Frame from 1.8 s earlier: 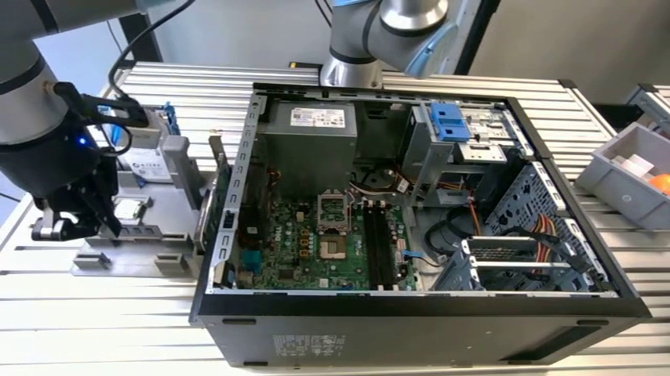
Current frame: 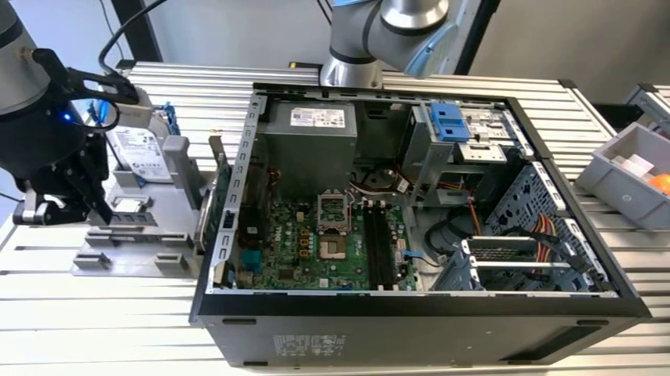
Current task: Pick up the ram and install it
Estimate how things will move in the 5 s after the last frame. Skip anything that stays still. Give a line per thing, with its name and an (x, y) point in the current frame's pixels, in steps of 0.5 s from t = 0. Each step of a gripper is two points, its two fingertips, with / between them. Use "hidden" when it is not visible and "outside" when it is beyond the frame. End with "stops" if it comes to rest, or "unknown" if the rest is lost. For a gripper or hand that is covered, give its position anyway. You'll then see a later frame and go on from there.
RAM stick: (102, 218) (99, 216) (97, 213) (94, 210) (91, 206) (87, 202) (84, 198) (80, 193) (77, 189) (73, 185) (69, 181)
gripper: (101, 219)/(101, 219) (100, 217)/(100, 217) (98, 214)/(98, 214) (95, 211)/(95, 211) (92, 207)/(92, 207) (89, 202)/(89, 202) (86, 198)/(86, 198) (83, 194)/(83, 194) (80, 190)/(80, 190) (76, 185)/(76, 185) (73, 180)/(73, 180)

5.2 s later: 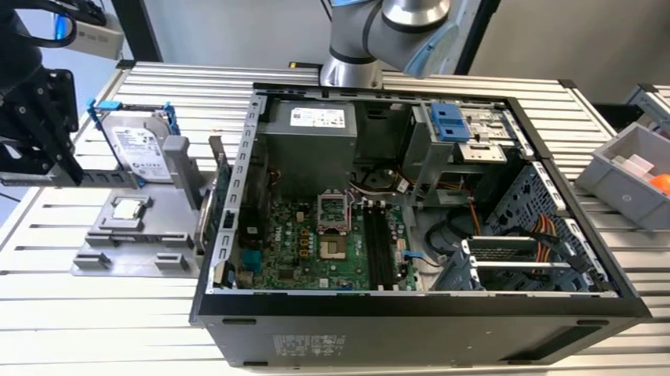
RAM stick: (67, 179) (64, 174) (61, 170) (58, 166) (55, 164) (55, 164) (58, 163) (60, 163) (60, 163) (57, 160) (57, 158)
gripper: (71, 178)/(71, 178) (68, 174)/(68, 174) (65, 170)/(65, 170) (62, 166)/(62, 166) (60, 163)/(60, 163) (60, 163)/(60, 163) (62, 163)/(62, 163) (65, 163)/(65, 163) (65, 163)/(65, 163) (62, 159)/(62, 159) (61, 158)/(61, 158)

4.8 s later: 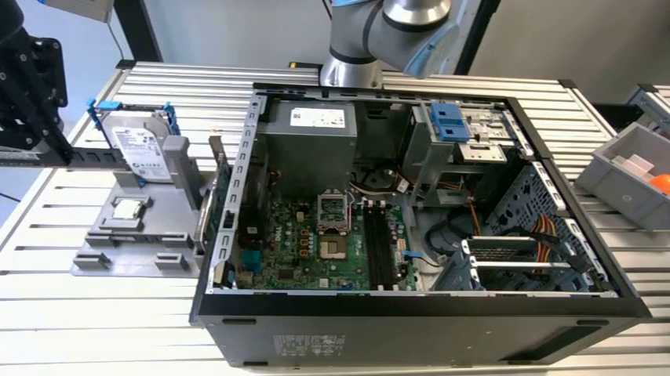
RAM stick: (55, 158) (58, 158) (63, 158) (73, 158) (80, 158) (82, 158) (88, 158) (95, 158) (102, 158) (109, 158) (116, 158)
gripper: (61, 158)/(61, 158) (61, 158)/(61, 158) (69, 158)/(69, 158) (80, 158)/(80, 158) (89, 158)/(89, 158) (90, 158)/(90, 158) (92, 158)/(92, 158) (97, 158)/(97, 158) (106, 159)/(106, 159) (118, 159)/(118, 159) (127, 159)/(127, 159)

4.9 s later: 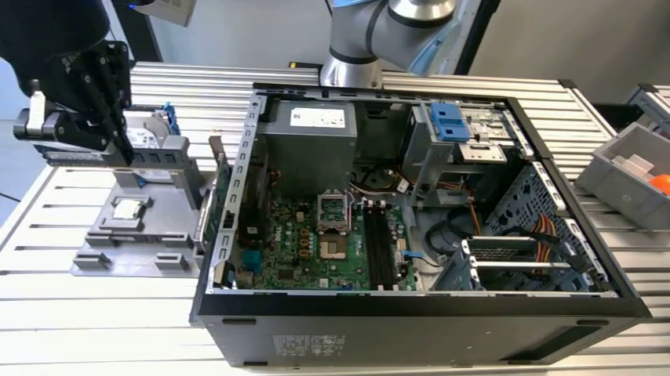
RAM stick: (114, 158) (125, 158) (133, 158) (141, 158) (149, 158) (158, 158) (165, 158) (173, 158) (177, 158) (183, 158) (192, 158)
gripper: (125, 159)/(125, 159) (135, 159)/(135, 159) (144, 159)/(144, 159) (152, 159)/(152, 159) (160, 160)/(160, 160) (167, 160)/(167, 160) (176, 160)/(176, 160) (182, 160)/(182, 160) (187, 160)/(187, 160) (192, 160)/(192, 160) (201, 160)/(201, 160)

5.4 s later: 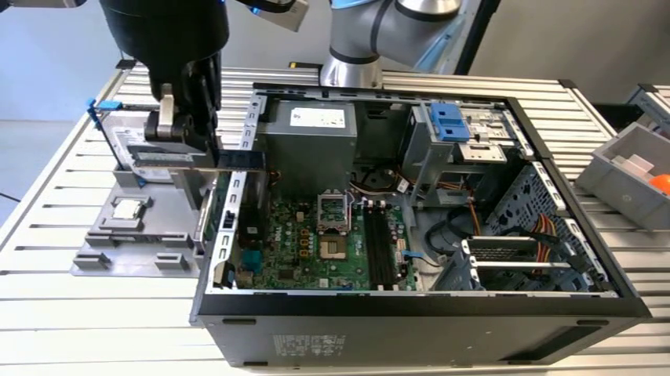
RAM stick: (199, 159) (212, 159) (227, 159) (241, 159) (253, 159) (264, 160) (275, 160) (284, 160) (292, 160) (301, 160) (310, 160)
gripper: (210, 160)/(210, 160) (223, 161)/(223, 161) (236, 161)/(236, 161) (248, 161)/(248, 161) (260, 161)/(260, 161) (271, 162)/(271, 162) (282, 162)/(282, 162) (291, 162)/(291, 162) (301, 162)/(301, 162) (309, 162)/(309, 162) (317, 162)/(317, 162)

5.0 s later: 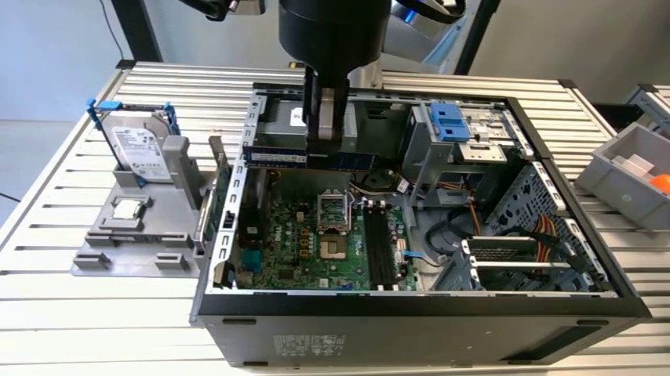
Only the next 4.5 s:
RAM stick: (310, 160) (316, 160) (325, 160) (336, 160) (346, 160) (355, 160) (365, 161) (371, 161) (376, 161) (378, 161)
gripper: (317, 162)/(317, 162) (322, 162)/(322, 162) (331, 163)/(331, 163) (342, 163)/(342, 163) (351, 163)/(351, 163) (361, 163)/(361, 163) (370, 163)/(370, 163) (377, 163)/(377, 163) (382, 164)/(382, 164) (383, 164)/(383, 164)

